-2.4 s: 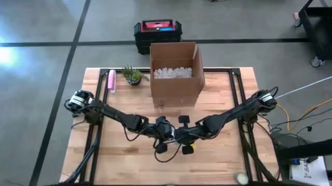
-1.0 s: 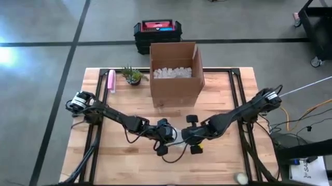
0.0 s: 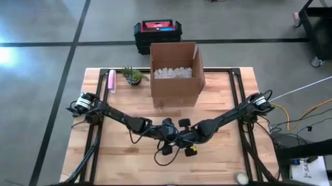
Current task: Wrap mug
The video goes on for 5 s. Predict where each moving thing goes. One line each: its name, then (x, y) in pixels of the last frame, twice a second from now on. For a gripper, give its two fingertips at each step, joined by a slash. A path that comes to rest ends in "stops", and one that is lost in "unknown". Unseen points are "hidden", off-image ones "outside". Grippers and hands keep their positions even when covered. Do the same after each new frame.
bubble-wrapped mug: (175, 137) (175, 137) (175, 137) (175, 137) (175, 139) (177, 137) (178, 134) (179, 132) (179, 83) (181, 58) (174, 69)
left gripper: (177, 135)/(177, 137) (177, 134)/(177, 137) (177, 134)/(177, 136) (177, 134)/(177, 136) (177, 134)/(177, 136) (175, 133)/(175, 136) (173, 133)/(173, 134) (170, 132)/(170, 133) (169, 133)/(169, 134) stops
right gripper: (174, 137)/(174, 141) (174, 137)/(174, 140) (174, 137)/(174, 140) (176, 137)/(177, 142) (176, 139)/(178, 145) (177, 138)/(179, 144) (178, 137)/(180, 142) (180, 136)/(182, 139) (181, 87)/(182, 90) (180, 56)/(181, 59) (177, 59)/(177, 63)

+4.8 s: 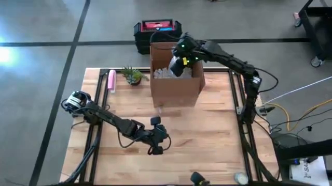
bubble-wrapped mug: (176, 67) (172, 72) (168, 77) stops
open cardboard box: (177, 75) (176, 78) (175, 80) stops
left gripper: (169, 135)/(169, 136) (168, 135)/(168, 136) (166, 136)/(166, 137) (161, 132)/(161, 133) (147, 120)/(147, 121) (140, 114)/(140, 115) (142, 116)/(142, 117) (140, 113)/(140, 114) (136, 109)/(136, 110) (131, 104)/(131, 105) (133, 106)/(133, 107)
right gripper: (174, 59)/(175, 63) (182, 58)/(180, 64) (189, 57)/(185, 66) (201, 68)/(198, 77) (207, 88)/(206, 93) (209, 99)/(209, 101) (207, 102)/(207, 103) (206, 107)/(206, 108) stops

